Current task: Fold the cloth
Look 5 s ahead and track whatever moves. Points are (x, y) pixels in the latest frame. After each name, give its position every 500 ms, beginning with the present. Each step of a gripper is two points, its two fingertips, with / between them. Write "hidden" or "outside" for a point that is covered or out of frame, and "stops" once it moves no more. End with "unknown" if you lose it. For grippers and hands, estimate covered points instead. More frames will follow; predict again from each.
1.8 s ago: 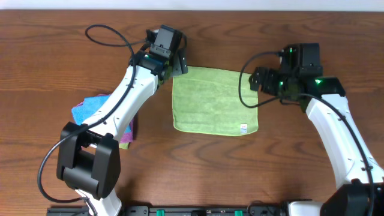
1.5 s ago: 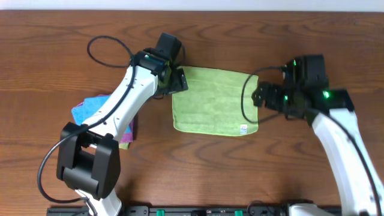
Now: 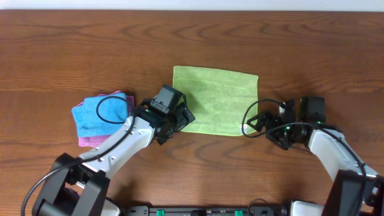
green cloth with white tag: (215, 101) (215, 101) (215, 101) (215, 101) (215, 106) (215, 116) (215, 117) (214, 110) (213, 106) (211, 103) (211, 102)
robot's left gripper: (169, 132)/(190, 116) (169, 131)/(190, 115) (175, 125)/(186, 115) (181, 122)/(181, 121) (181, 128)/(182, 128) (177, 139)/(178, 139) (180, 136)/(181, 135) (177, 120)/(177, 120) (175, 107)/(176, 107) (173, 96)/(173, 96) (174, 93)/(174, 93)
robot's right gripper: (249, 122)/(266, 135) (245, 121)/(261, 134) (241, 123)/(255, 134) (251, 132)/(252, 133) (253, 138)/(253, 138) (255, 146)/(255, 146) (259, 139)/(259, 139) (257, 124)/(257, 124) (252, 114)/(252, 114) (250, 109)/(250, 109) (250, 105)/(250, 105)

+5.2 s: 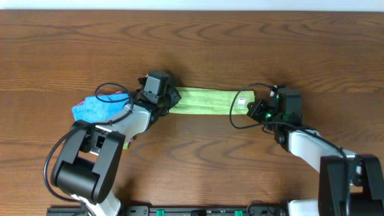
robot's left gripper: (174, 95)/(174, 94) (170, 93)/(171, 91) (169, 90)/(177, 84) (165, 94)/(179, 85) (173, 94)/(174, 93) (179, 92)/(180, 92) (180, 98)/(181, 97) (180, 97)/(180, 97) (180, 98)/(180, 97) stops
robot's right gripper: (250, 105)/(250, 105) (251, 104)/(251, 104) (239, 94)/(257, 105) (240, 101)/(258, 114) (243, 110)/(261, 124) (244, 116)/(262, 131) (245, 110)/(263, 126) (242, 109)/(259, 125) (241, 100)/(257, 116) (242, 96)/(255, 111) (243, 99)/(253, 109)

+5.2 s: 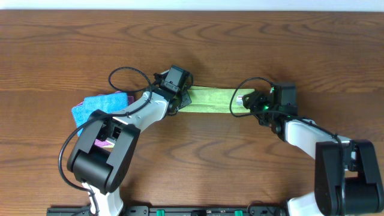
green cloth with white tag: (211, 99) (211, 101) (212, 104) (208, 104) (203, 103) (197, 102) (195, 101) (192, 100) (188, 99) (185, 101) (182, 103)
robot's left gripper: (179, 100)/(180, 100) (179, 100)/(180, 100) (179, 101)/(179, 101) (178, 102)/(179, 102) (179, 103)/(179, 103) (179, 105)/(179, 104) (175, 96)/(175, 96) (164, 83)/(164, 83) (145, 84)/(145, 84) (137, 82)/(138, 81) (137, 82)/(138, 81)
robot's right gripper: (244, 100)/(253, 108) (247, 105)/(247, 105) (248, 116)/(248, 116) (240, 110)/(240, 110) (229, 98)/(229, 98) (218, 93)/(218, 93) (215, 94)/(215, 94) (212, 92)/(212, 92) (187, 88)/(187, 88) (177, 95)/(177, 95) (170, 104)/(170, 104)

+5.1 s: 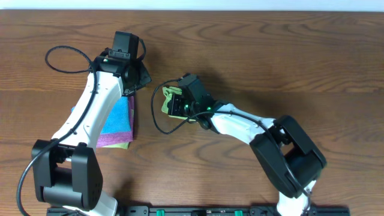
robot's left gripper: (137, 82)/(137, 82) (137, 83)/(137, 82) (133, 81)/(134, 80) (130, 79)/(131, 79) (128, 82)/(129, 82) (128, 80)/(128, 80) (127, 88)/(128, 88) (120, 119)/(121, 118) (145, 134)/(148, 127) (151, 137)/(160, 115) (159, 127)/(167, 105)
robot's right gripper: (168, 105)/(168, 105) (146, 98)/(168, 100) (151, 94)/(173, 96) (179, 100)/(204, 95) (241, 124)/(272, 118) (276, 142)/(307, 148) (296, 139)/(329, 152) stops

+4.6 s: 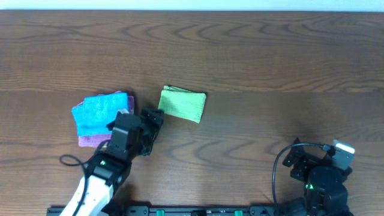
robot's left gripper: (153, 133)/(162, 111) (160, 126)/(168, 104) (163, 123)/(170, 102) (166, 117)/(172, 97) (165, 122)/(173, 102) (165, 118)/(176, 98) (164, 117)/(176, 95) (168, 112)/(178, 91) (172, 105)/(180, 89) (174, 103)/(175, 101) (179, 103)/(179, 102)

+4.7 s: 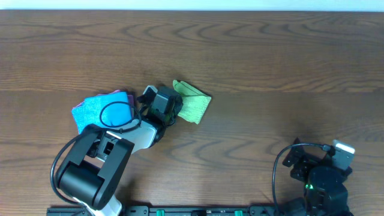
green cloth with white tag: (188, 103) (178, 104) (168, 104) (158, 105) (134, 110) (115, 113) (108, 117) (106, 119) (104, 120) stops
robot's left gripper: (175, 102)/(176, 102) (180, 99)/(180, 98) (176, 95)/(177, 95) (151, 93)/(151, 93) (125, 99)/(125, 99) (103, 102)/(103, 101) (97, 106)/(98, 104) (76, 115)/(84, 106) (69, 121)/(85, 100) (65, 119)/(84, 96) (65, 124)/(85, 100)

